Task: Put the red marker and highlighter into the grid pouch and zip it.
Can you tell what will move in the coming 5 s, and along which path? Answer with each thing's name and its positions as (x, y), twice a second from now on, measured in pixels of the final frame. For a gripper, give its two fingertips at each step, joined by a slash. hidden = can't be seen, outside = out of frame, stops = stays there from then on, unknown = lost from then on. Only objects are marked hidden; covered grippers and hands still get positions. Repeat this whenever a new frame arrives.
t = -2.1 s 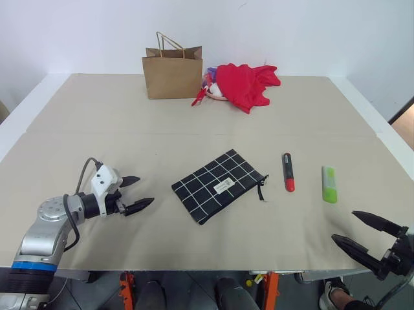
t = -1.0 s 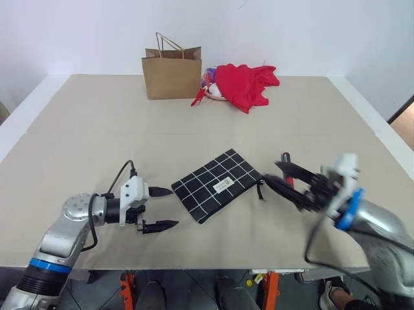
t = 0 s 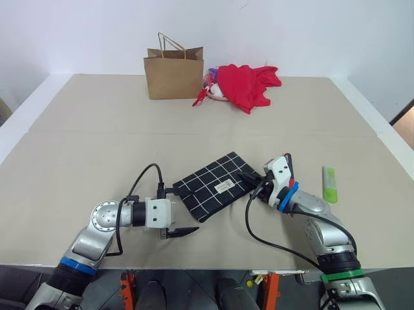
black grid pouch: (219, 187) (219, 187) (218, 181) (217, 174) (213, 167) (220, 177) (223, 181) (224, 180) stops
left gripper: (195, 192)/(200, 228) (210, 185)/(212, 218) (214, 185)/(215, 205) (214, 187)/(215, 190) (201, 172)/(201, 175) (202, 180)/(202, 183) (204, 186)/(204, 189) (206, 185)/(206, 188) (208, 183)/(208, 186) (208, 179)/(208, 183) (210, 177)/(210, 180)
right gripper: (239, 172)/(237, 174) (241, 171)/(239, 174) (238, 172)/(236, 175) (238, 172)/(236, 176) (278, 189)/(260, 212) (272, 167)/(252, 191) (255, 171)/(250, 183) (242, 176)/(241, 179) (229, 176)/(228, 178) (226, 179)/(225, 182) (224, 176)/(223, 180)

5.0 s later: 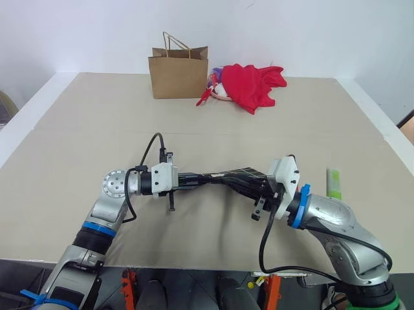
black grid pouch: (225, 178) (227, 177) (230, 177) (229, 176) (228, 176) (227, 176) (227, 176) (228, 177) (229, 179) (231, 180) (234, 180)
red and black marker: (292, 174) (292, 174) (292, 174) hidden hidden (292, 174) (294, 174) (288, 173) (281, 180) (282, 189) (271, 185)
right gripper: (224, 176)/(223, 180) (207, 174)/(206, 177) (191, 172)/(190, 176) (219, 160)/(208, 175) (262, 152)/(241, 174) (313, 174)/(286, 178) (300, 177)/(281, 180) (294, 176)/(286, 182) (290, 179)/(285, 191) (287, 185)/(284, 200) (270, 177)/(267, 199)

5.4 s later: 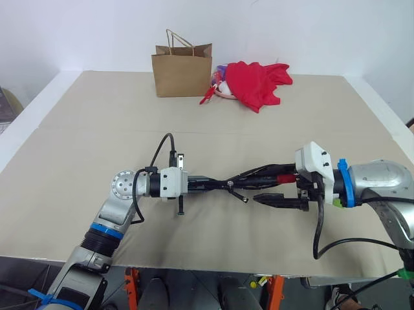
red and black marker: (263, 181) (256, 184) (248, 185) (246, 185) (245, 186) hidden (248, 189) (248, 189) (245, 185) hidden (245, 187)
green highlighter: (338, 189) (342, 190) (343, 190) (335, 186) (313, 175) (278, 188) (268, 198) (268, 198) (254, 192) (235, 185) (235, 189)
right gripper: (257, 171)/(253, 198) (300, 177)/(284, 196) (349, 182)/(319, 185) (348, 186)/(321, 184) (324, 177)/(305, 180) (291, 186)/(284, 200) (280, 194)/(277, 211) (280, 193)/(278, 210) (267, 187)/(263, 202) (260, 183)/(261, 209) (268, 177)/(267, 191)

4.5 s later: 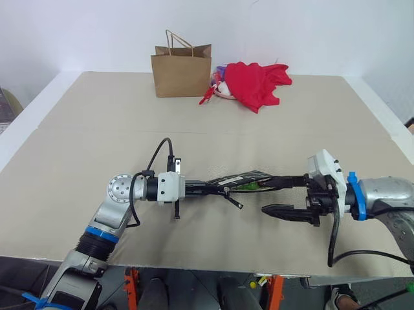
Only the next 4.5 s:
black grid pouch: (234, 184) (234, 187) (234, 187) (234, 187) (234, 187) (234, 187) (234, 187) (234, 187) (234, 187) (226, 181)
left gripper: (218, 187)/(218, 190) (217, 189)/(217, 192) (217, 189)/(217, 192) (217, 188)/(217, 191) (217, 188)/(217, 191) (217, 187)/(217, 191) (218, 187)/(218, 190) (218, 187)/(218, 190) (218, 187)/(218, 190) (208, 183)/(208, 186)
right gripper: (260, 183)/(261, 209) (268, 177)/(267, 191) (235, 201)/(236, 215) (232, 201)/(233, 212) (228, 200)/(229, 209) (225, 200)/(226, 205) (218, 196)/(219, 209) (211, 193)/(213, 212) (212, 201)/(213, 205) (288, 183)/(287, 187)

